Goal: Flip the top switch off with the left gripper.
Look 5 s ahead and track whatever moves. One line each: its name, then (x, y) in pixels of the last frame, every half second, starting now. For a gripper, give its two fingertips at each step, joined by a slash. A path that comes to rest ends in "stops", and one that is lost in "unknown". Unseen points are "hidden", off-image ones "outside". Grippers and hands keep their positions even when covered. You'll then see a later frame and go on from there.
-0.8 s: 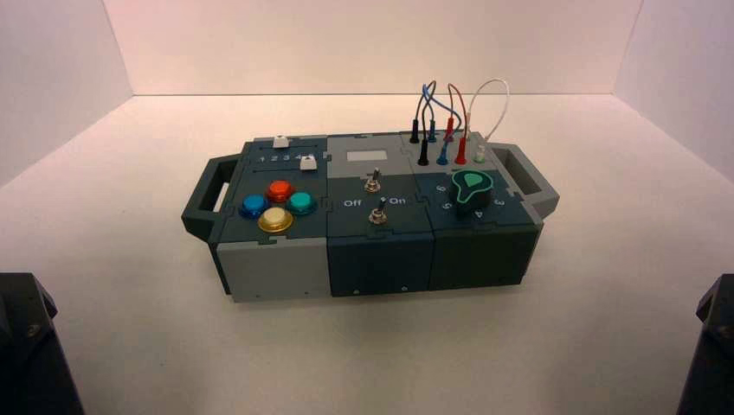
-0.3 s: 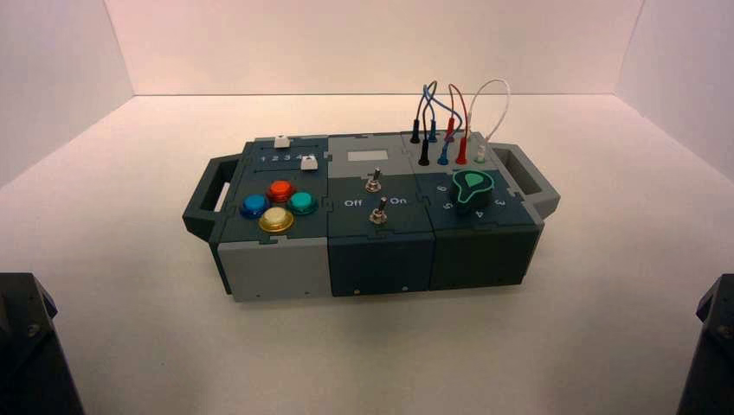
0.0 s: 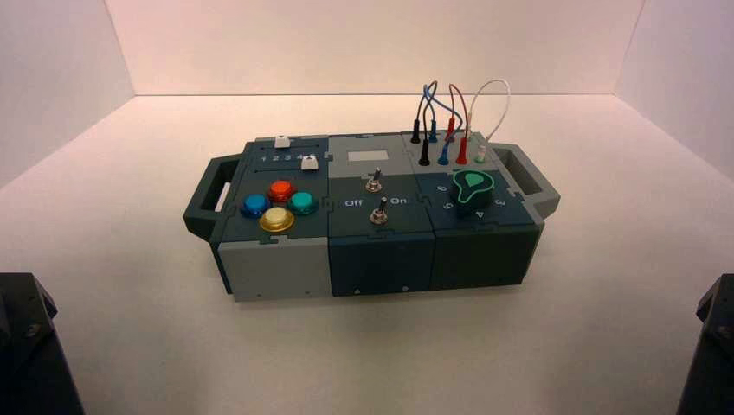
robot's left gripper: outside outside outside outside outside outside outside outside (260, 18)/(261, 18) (370, 79)/(371, 79) (399, 97)/(400, 97)
robot's right gripper: outside outside outside (667, 3)/(668, 3) (622, 50)/(624, 50) (580, 97)/(581, 97) (528, 125)/(530, 125) (514, 158)/(515, 158) (506, 168)/(507, 168) stops

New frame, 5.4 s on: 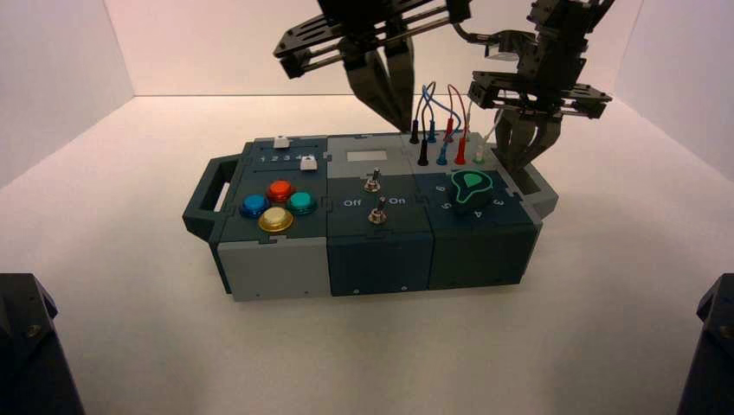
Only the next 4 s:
robot's left gripper: (416, 116)/(416, 116) (413, 137)/(413, 137) (407, 162)/(408, 162) (410, 162)/(410, 162) (402, 163)/(402, 163) (399, 165)/(399, 165) (394, 165)/(394, 164) (388, 168)/(389, 168) (375, 165)/(375, 165)

